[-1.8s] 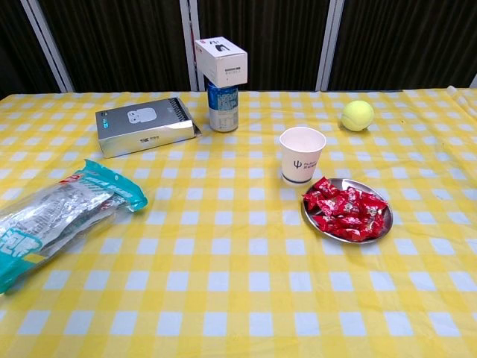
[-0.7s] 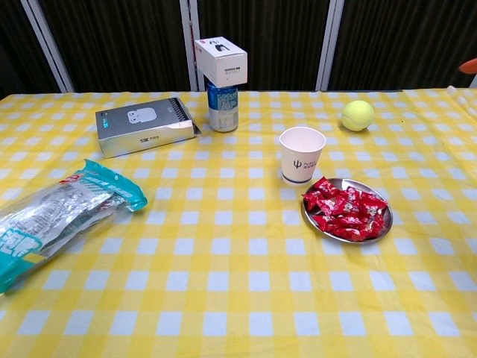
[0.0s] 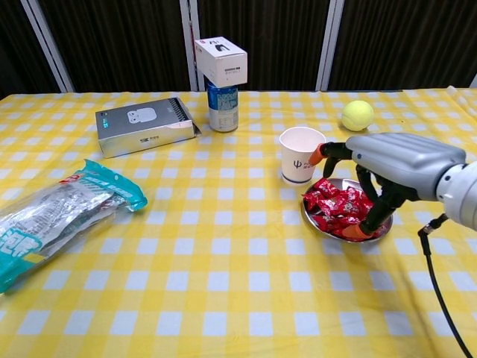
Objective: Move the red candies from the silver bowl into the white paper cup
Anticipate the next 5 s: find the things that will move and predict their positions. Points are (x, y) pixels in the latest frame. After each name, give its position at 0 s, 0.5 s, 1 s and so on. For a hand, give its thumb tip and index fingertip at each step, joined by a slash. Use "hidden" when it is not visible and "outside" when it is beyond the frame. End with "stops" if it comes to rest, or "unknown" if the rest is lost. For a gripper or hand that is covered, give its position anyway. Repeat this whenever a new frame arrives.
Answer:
red wrapped candy: (346, 207) (344, 205) (347, 203) (348, 204) (346, 207) (333, 182) (315, 132) (303, 117) (301, 123) (302, 124) (298, 128)
red wrapped candy: (326, 223) (326, 223) (327, 223) (327, 221) (323, 229) (320, 236) stops
red wrapped candy: (348, 233) (346, 231) (345, 227) (345, 227) (352, 265) (367, 282) stops
red wrapped candy: (365, 210) (364, 208) (364, 204) (364, 200) (363, 198) (364, 204) stops
red wrapped candy: (374, 203) hidden hidden (382, 213) (385, 216) (382, 207) stops
five-fingered robot hand: (343, 233)/(311, 164) (341, 238)/(313, 175) (346, 233)/(322, 174) (351, 235)/(328, 181) (344, 213)/(347, 201) (330, 187)/(334, 178) (312, 139)/(317, 129) (300, 125)/(305, 116) (298, 132)/(303, 123) (299, 132)/(305, 123) (302, 132)/(303, 120)

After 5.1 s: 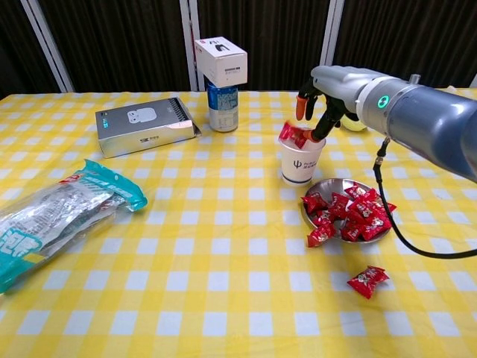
red wrapped candy: (320, 236) (320, 236) (320, 236) (320, 236) (320, 236) (320, 236) (317, 230) (308, 175) (310, 127) (302, 125) hidden
five-fingered robot hand: (303, 133)/(300, 119) (308, 131)/(300, 107) (329, 136)/(314, 103) (349, 197)/(331, 163) (347, 236)/(329, 204) (326, 243)/(315, 220) (314, 238)/(311, 224) (302, 183)/(303, 170) (303, 133)/(308, 122) (298, 131)/(296, 120) (312, 131)/(303, 102)

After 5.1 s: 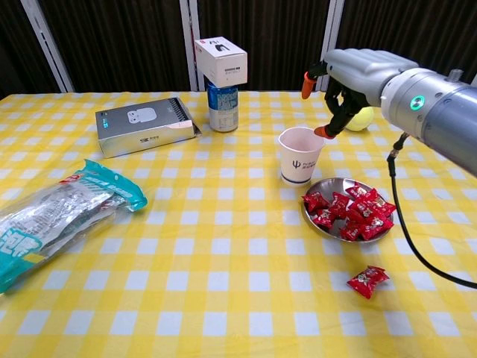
red wrapped candy: (367, 282) (367, 282) (367, 282) (367, 282) (367, 281) (367, 259) (358, 178) (327, 120) (307, 130) (300, 145) (297, 151)
five-fingered robot hand: (315, 131)/(305, 98) (318, 131)/(306, 95) (392, 253)/(364, 216) (391, 290)/(366, 253) (382, 292)/(366, 265) (375, 260)/(369, 252) (367, 180)/(362, 172) (331, 123)/(330, 114) (313, 130)/(311, 120) (319, 133)/(311, 111) (353, 145)/(338, 116)

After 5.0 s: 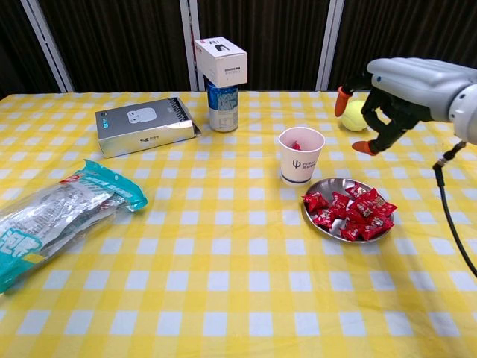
red wrapped candy: (356, 216) (356, 216) (356, 216) (350, 217) (343, 207) (337, 171) (322, 132) (312, 138) hidden hidden hidden
red wrapped candy: (376, 227) (376, 227) (374, 229) (371, 228) (370, 224) stops
five-fingered robot hand: (353, 145)/(338, 116) (391, 213)/(364, 171) (364, 224)/(350, 193) (360, 223)/(355, 209) (353, 211)/(353, 205) (346, 176)/(349, 171) (331, 136)/(334, 132) (318, 126)/(319, 124) (317, 127)/(314, 124) (343, 171)/(333, 146) (368, 211)/(352, 172)

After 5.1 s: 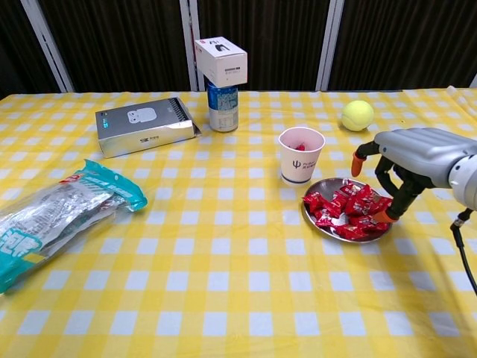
red wrapped candy: (359, 203) (359, 203) (359, 207) (350, 204) (346, 158) (330, 119) (318, 123) (312, 135) (306, 141) stops
red wrapped candy: (368, 222) (365, 222) (361, 217) (354, 210) (351, 165) (335, 125) (322, 129) (316, 140) (310, 146) (305, 147) (305, 147)
five-fingered robot hand: (373, 218)/(355, 176) (375, 225)/(359, 187) (367, 226)/(359, 203) (358, 216)/(352, 198) (351, 172)/(350, 154) (334, 132)/(335, 116) (322, 134)/(322, 120) (319, 143)/(317, 129) (322, 139)/(319, 122) (332, 129)/(324, 106) (376, 201)/(361, 168)

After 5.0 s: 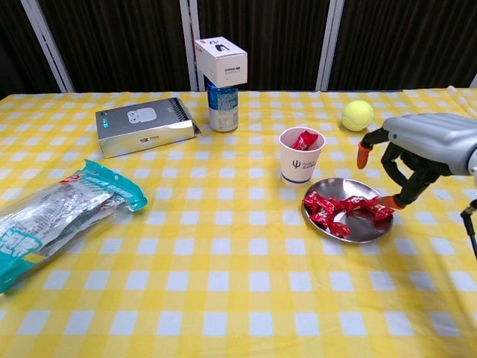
red wrapped candy: (380, 211) (380, 211) (379, 210) (378, 207) (376, 197) (370, 175) (350, 130) (318, 127) (311, 141) stops
five-fingered robot hand: (376, 201)/(361, 168) (375, 218)/(361, 186) (373, 220)/(363, 192) (371, 218)/(368, 202) (369, 200)/(367, 196) (363, 175)/(360, 175) (343, 126)/(340, 130) (312, 123)/(308, 124) (304, 138)/(292, 119) (303, 130)/(293, 104) (352, 178)/(335, 151)

